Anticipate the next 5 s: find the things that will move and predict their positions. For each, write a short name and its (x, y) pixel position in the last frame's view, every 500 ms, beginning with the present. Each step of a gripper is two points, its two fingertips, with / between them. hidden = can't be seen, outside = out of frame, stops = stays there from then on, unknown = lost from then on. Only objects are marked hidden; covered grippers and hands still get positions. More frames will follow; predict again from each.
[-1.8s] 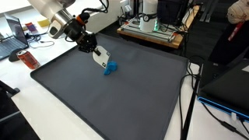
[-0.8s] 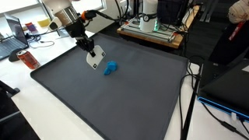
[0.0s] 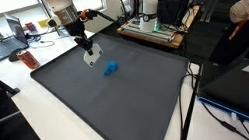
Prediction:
white dough scraper: (93, 55) (96, 49) (97, 52) (98, 55) (98, 57) (99, 53) (98, 47) hidden hidden hidden hidden
gripper: (91, 54)/(91, 54) (93, 48)/(93, 48) (91, 46)/(91, 47) (95, 55)/(95, 56) (95, 57)/(96, 58) (96, 54)/(97, 54) (97, 46)/(97, 47) (97, 50)/(97, 50) (98, 53)/(98, 54) (96, 53)/(96, 54) (95, 55)/(95, 56)

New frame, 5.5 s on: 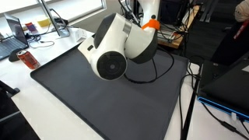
white dough scraper: hidden (100, 53) (99, 46) (98, 46) (95, 48) (93, 52) (92, 55) (90, 55) (89, 56) (91, 63) (96, 64)
gripper: (97, 56)/(97, 57) (98, 53)/(98, 53) (97, 46)/(97, 47) (97, 45)/(97, 46) (93, 47)/(93, 47) (92, 51)/(92, 52) (90, 54)/(90, 55) (88, 53)/(88, 53) (88, 54)/(89, 55) (91, 60)/(91, 61) (96, 62)/(97, 62)

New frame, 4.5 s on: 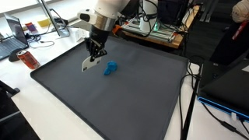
white dough scraper: (91, 63) (97, 64) (97, 63) (97, 63) (98, 62) (100, 61) (100, 61) (103, 61) (105, 56) (111, 57) (115, 58)
gripper: (91, 61)/(92, 61) (96, 62)/(97, 62) (96, 61)/(97, 61) (96, 60)/(97, 61) (99, 60)/(100, 60) (100, 60)/(101, 60) (100, 59)/(100, 59) (102, 58)/(103, 59) (105, 52)/(105, 52) (111, 54)/(112, 54) (115, 56)/(116, 56)

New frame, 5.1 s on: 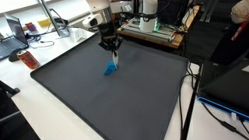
white dough scraper: (115, 58) (114, 58) (112, 58) (112, 59) (115, 63) (116, 65) (118, 66) (120, 66) (118, 63) (116, 61) (115, 57)
small blue dough piece: (115, 68) (115, 68) (115, 68) (116, 68) (118, 69) (118, 69) (120, 69) stops
gripper: (115, 56)/(115, 56) (114, 56)/(114, 56) (112, 56)/(112, 56) (111, 57)/(111, 57) (115, 61)/(115, 61) (115, 62)/(116, 62) (120, 64)/(121, 64) (122, 65)/(122, 65) (116, 61)/(116, 61) (115, 59)/(115, 59) (114, 55)/(114, 54)

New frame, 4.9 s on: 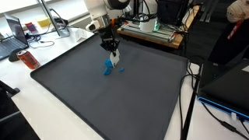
white dough scraper: (115, 58) (115, 53) (116, 51) (116, 51) (116, 51) (122, 50) (119, 51) (114, 52) (109, 55) (102, 55) (101, 57)
gripper: (114, 56)/(115, 56) (114, 50)/(115, 50) (116, 49)/(116, 48) (116, 49)/(116, 48) (116, 49)/(116, 48) (122, 48)/(123, 48) (115, 46)/(116, 46) (113, 48)/(113, 49) (110, 52)/(111, 53) (104, 52)/(104, 53) (104, 55)/(104, 55)

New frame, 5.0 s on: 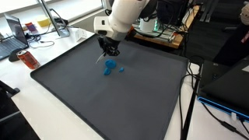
white dough scraper: (101, 57) (103, 57) (106, 57) (111, 57) (113, 59) (110, 56) (110, 55) (115, 55) (121, 55) (126, 56) (126, 56)
gripper: (104, 55)/(104, 55) (105, 55)/(105, 55) (110, 55)/(110, 55) (114, 56)/(115, 56) (117, 58)/(117, 58) (112, 54)/(113, 54) (111, 51)/(111, 51) (115, 52)/(116, 52) (121, 52)/(122, 52) (125, 53)/(126, 53) (125, 54)/(125, 54)

